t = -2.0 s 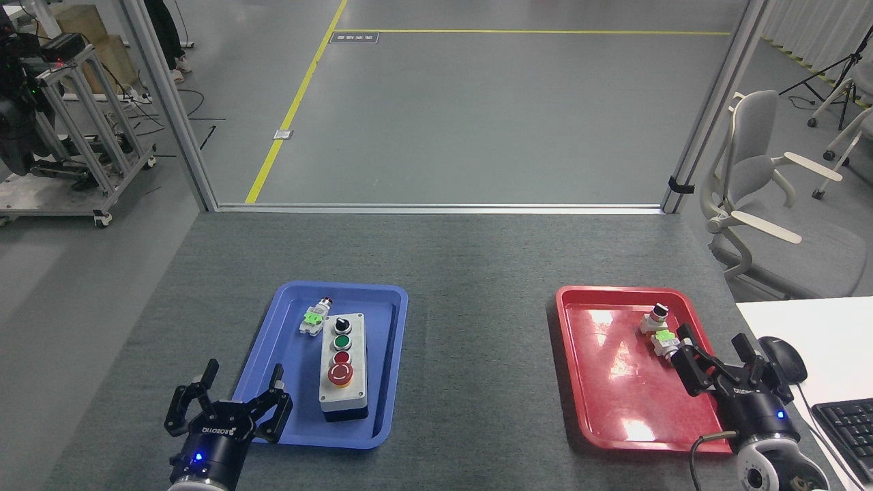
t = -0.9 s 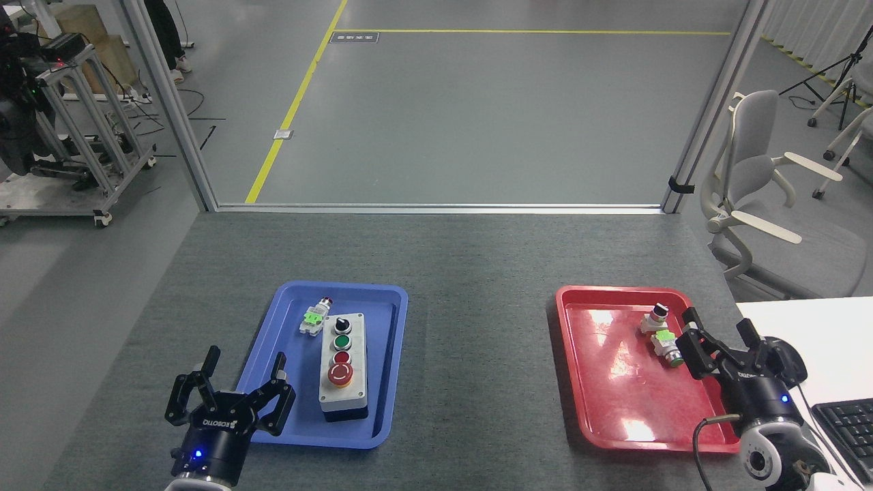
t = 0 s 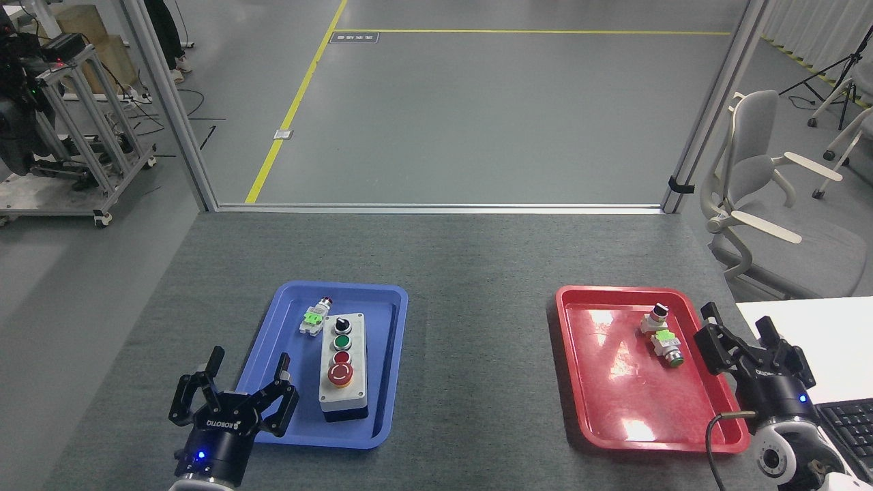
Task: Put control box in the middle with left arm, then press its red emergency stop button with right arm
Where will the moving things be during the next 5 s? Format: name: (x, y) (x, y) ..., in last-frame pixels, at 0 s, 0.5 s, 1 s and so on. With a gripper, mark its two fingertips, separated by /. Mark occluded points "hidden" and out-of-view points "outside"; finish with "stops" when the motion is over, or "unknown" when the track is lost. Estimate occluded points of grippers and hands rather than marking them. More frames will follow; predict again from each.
robot's left gripper: (219, 347)/(279, 351) (216, 343)/(277, 347) (215, 344)/(277, 348) (215, 344)/(277, 348) (218, 345)/(279, 349) (225, 357)/(284, 358) (223, 360)/(282, 360) (255, 356)/(312, 360) (311, 382)/(368, 380) (312, 392)/(367, 387) (307, 388)/(356, 382)

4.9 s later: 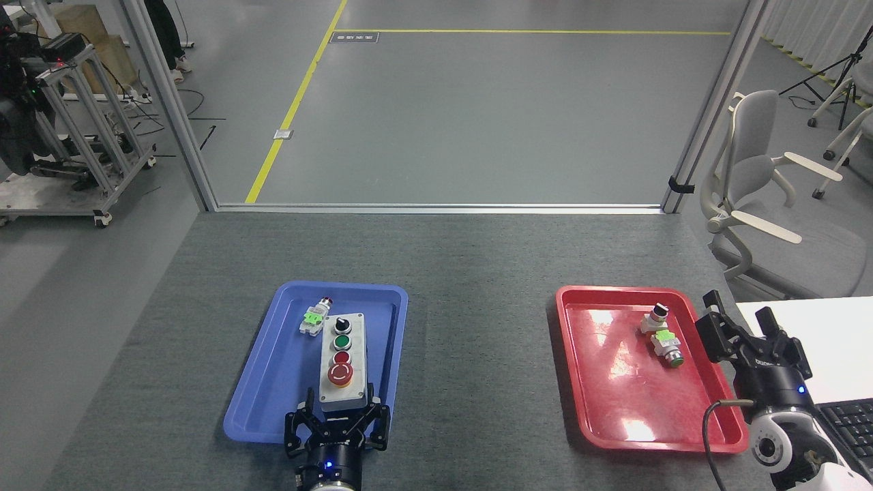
grey control box with buttons: (344, 366) (338, 363) (396, 328) (505, 354) (473, 369) (445, 383) (439, 385) stops
robot's left gripper: (309, 389)/(362, 383) (329, 379)/(336, 378) (389, 345)/(393, 346) (490, 370)/(495, 372) (452, 386)/(453, 386) (436, 398)/(437, 398) (405, 405)/(458, 408) (380, 419)/(436, 422) (312, 407)/(372, 408) (257, 363)/(314, 367) (212, 329)/(266, 333)
robot's right gripper: (759, 308)/(711, 295) (759, 306)/(710, 294) (764, 305)/(715, 293) (763, 306)/(714, 293) (770, 306)/(722, 293) (772, 305)/(723, 291) (772, 305)/(723, 291) (772, 306)/(724, 292) (761, 298)/(724, 289) (678, 245)/(676, 245) (479, 288)/(479, 288)

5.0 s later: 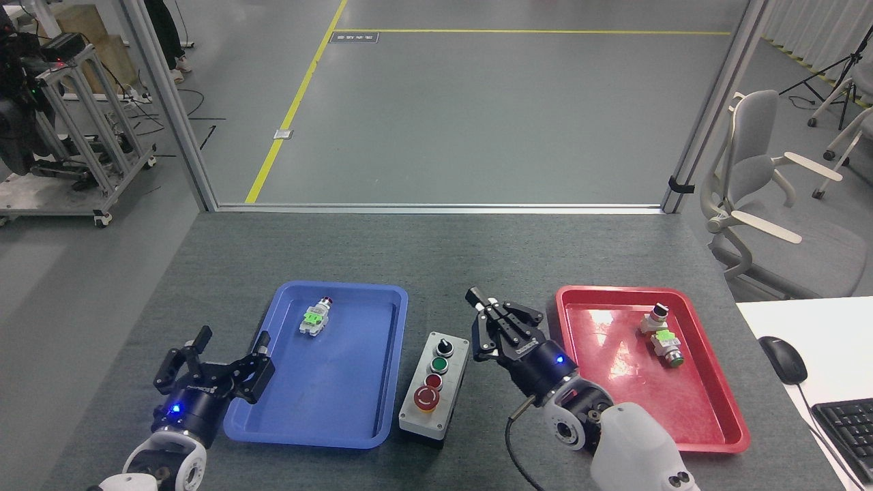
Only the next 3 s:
robot's left gripper: (207, 328)/(261, 331) (183, 328)/(237, 327) (188, 334)/(241, 333) (168, 336)/(224, 337) (194, 344)/(247, 343) stops
robot's right gripper: (469, 294)/(469, 294) (409, 356)/(409, 356) (421, 369)/(421, 369) (422, 383)/(422, 383) (456, 342)/(418, 363) (620, 275)/(579, 278) (663, 316)/(622, 316)

